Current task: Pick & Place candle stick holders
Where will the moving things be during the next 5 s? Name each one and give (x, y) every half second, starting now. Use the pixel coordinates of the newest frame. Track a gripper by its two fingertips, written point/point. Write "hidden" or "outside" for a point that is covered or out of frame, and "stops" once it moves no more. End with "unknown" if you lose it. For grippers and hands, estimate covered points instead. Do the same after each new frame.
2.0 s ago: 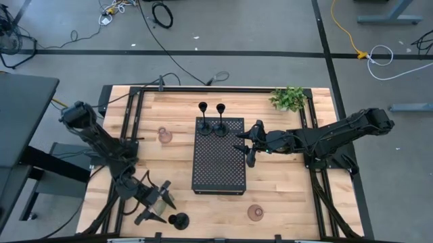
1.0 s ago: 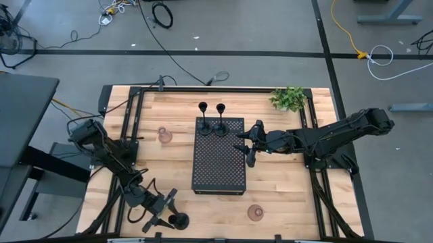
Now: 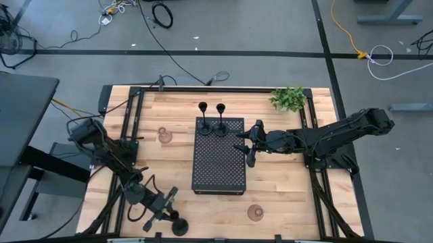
black metal candlestick holder: (179, 223) (177, 217) (189, 182) (198, 167) (205, 161) (212, 160) (215, 160) (216, 159) (217, 157) (225, 150) (237, 140)
robot's left gripper: (180, 223)/(180, 223) (174, 209)/(173, 210) (190, 177)/(190, 177) (199, 163)/(199, 164) (207, 156)/(207, 157) (215, 154)/(215, 154) (218, 156)/(218, 157) (218, 156)/(218, 157) (218, 156)/(218, 157) (214, 155)/(213, 157) (205, 163)/(202, 170)
robot's right gripper: (233, 145)/(236, 136) (231, 146)/(233, 137) (225, 155)/(225, 145) (216, 162)/(215, 151) (213, 162)/(212, 151) (212, 162)/(211, 151) (210, 159)/(209, 151) (210, 156)/(210, 156) (211, 154)/(211, 154) (214, 151)/(214, 151) (232, 130)/(232, 130)

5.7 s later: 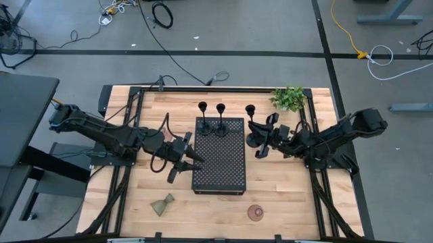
black metal candlestick holder: (253, 127) (248, 125) (243, 123) (241, 121) (239, 121) (238, 121) (257, 121) (275, 122) (279, 124) stops
robot's right gripper: (248, 124)/(248, 124) (241, 121)/(241, 121) (238, 119)/(238, 119) (237, 118)/(237, 117) (232, 116)/(232, 116) (233, 117)/(233, 116) (251, 117)/(251, 117) (271, 120)/(271, 120) (275, 117)/(275, 117) (276, 118)/(276, 118) (272, 120)/(272, 120)

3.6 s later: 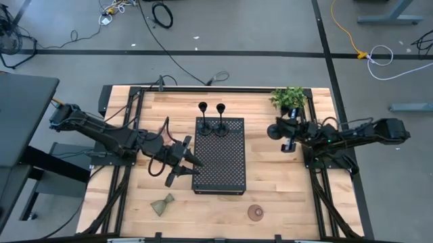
black metal candlestick holder: (279, 123) (279, 124) (279, 125) (279, 126) (274, 128) (268, 127) (256, 125) (244, 123) (237, 123) (236, 122) (241, 123)
robot's right gripper: (275, 119)/(275, 119) (281, 123)/(281, 123) (273, 119)/(273, 119) (273, 122)/(273, 122) (270, 126)/(270, 126) (265, 124)/(265, 124) (248, 120)/(248, 120) (239, 122)/(239, 122) (231, 120)/(231, 120) stops

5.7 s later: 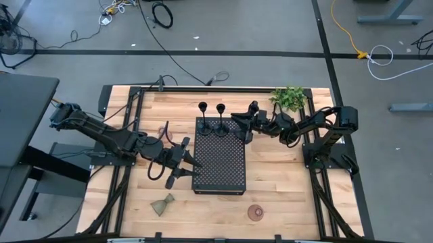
robot's right gripper: (231, 116)/(231, 115) (226, 112)/(226, 112) (223, 110)/(223, 110) (224, 109)/(224, 109) (222, 113)/(222, 111) (221, 116)/(222, 109) (221, 118)/(222, 109) (220, 118)/(222, 110) (221, 120)/(223, 111) (229, 125)/(230, 115) (246, 138)/(246, 131)

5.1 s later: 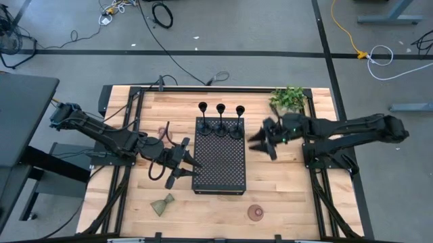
pink glass candle holder: (255, 213) (255, 213) (255, 213) (255, 213) (253, 212) (251, 210) (249, 209) (248, 209) (247, 210) (245, 210) (243, 210)
robot's left gripper: (202, 168)/(200, 175) (199, 175)/(196, 182) (193, 185)/(191, 192) (189, 189)/(187, 197) stops
robot's right gripper: (248, 149)/(247, 142) (259, 184)/(258, 178) (266, 215)/(265, 208) (264, 220)/(265, 214) (260, 219)/(262, 213) (255, 215)/(256, 208) (257, 223)/(258, 216) (256, 217)/(256, 209) (252, 217)/(253, 211) (249, 212)/(250, 206) (243, 213)/(245, 202)

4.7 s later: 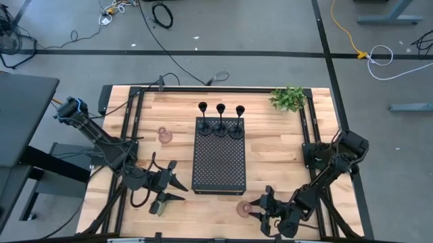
pink glass candle holder: (244, 209) (242, 210) (239, 215) (233, 203) (226, 192) (219, 180) stops
robot's right gripper: (247, 212)/(249, 203) (239, 215)/(241, 203) (235, 216)/(236, 210) (232, 223)/(231, 217) (219, 195)/(221, 189) (214, 179)/(216, 174) (214, 176)/(216, 171) stops

